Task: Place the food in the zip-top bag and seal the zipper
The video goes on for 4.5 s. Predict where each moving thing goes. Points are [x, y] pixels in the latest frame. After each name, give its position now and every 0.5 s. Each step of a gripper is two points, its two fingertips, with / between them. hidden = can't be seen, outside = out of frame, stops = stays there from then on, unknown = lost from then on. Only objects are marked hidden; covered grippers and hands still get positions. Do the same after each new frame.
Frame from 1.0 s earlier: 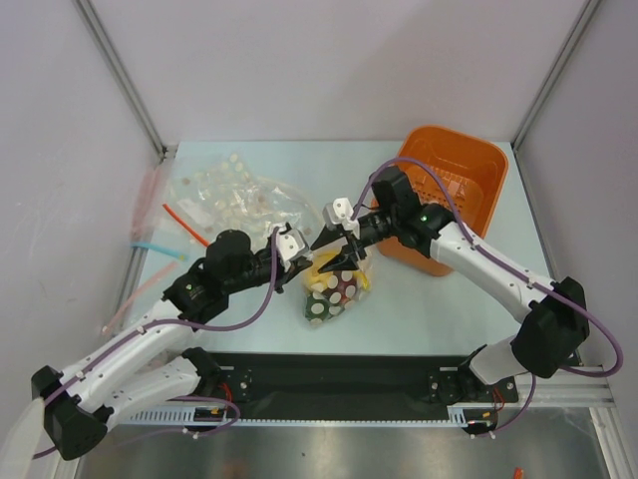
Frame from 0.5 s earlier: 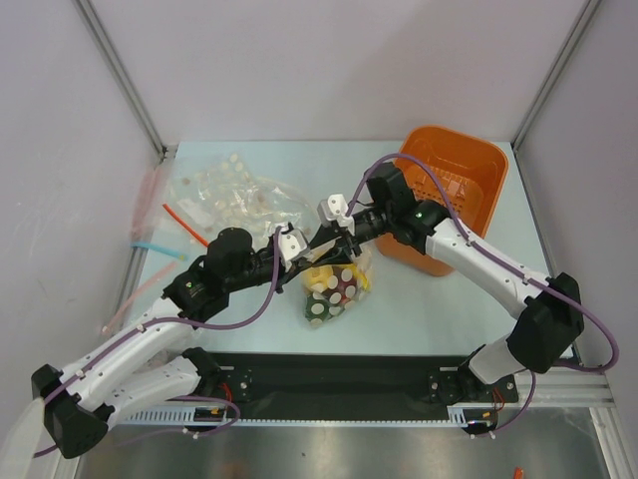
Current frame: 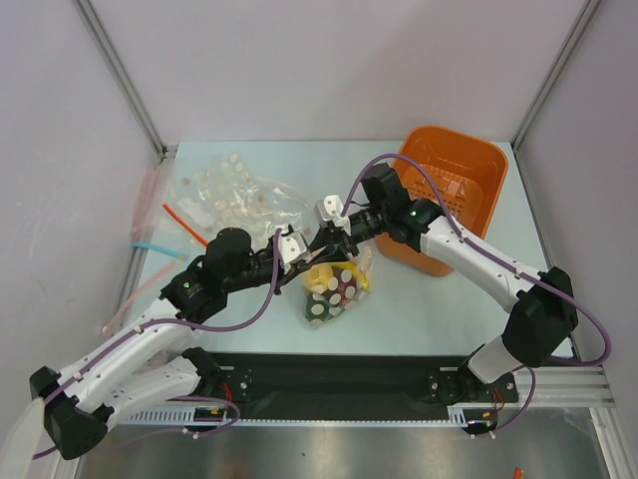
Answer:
polka-dot zip-top bag with toy food: [337, 284] [336, 283] [325, 280] [309, 271] [304, 264] [316, 259] [334, 247] [348, 238] stops
robot's left gripper: [311, 265]/[311, 265] [308, 265]/[308, 265] [297, 255]/[297, 255] [270, 237]/[270, 237] [257, 228]/[257, 228] [267, 225]/[267, 225] [282, 202]/[292, 207] [250, 190]/[285, 191] [247, 228]/[276, 213] [237, 262]/[263, 250]
robot's right gripper: [309, 263]/[306, 253] [308, 258]/[308, 258] [313, 246]/[313, 246] [327, 244]/[327, 244] [359, 248]/[359, 248] [380, 250]/[380, 250] [390, 241]/[392, 239] [405, 194]/[440, 197] [435, 203]/[469, 218] [444, 233]/[476, 251]

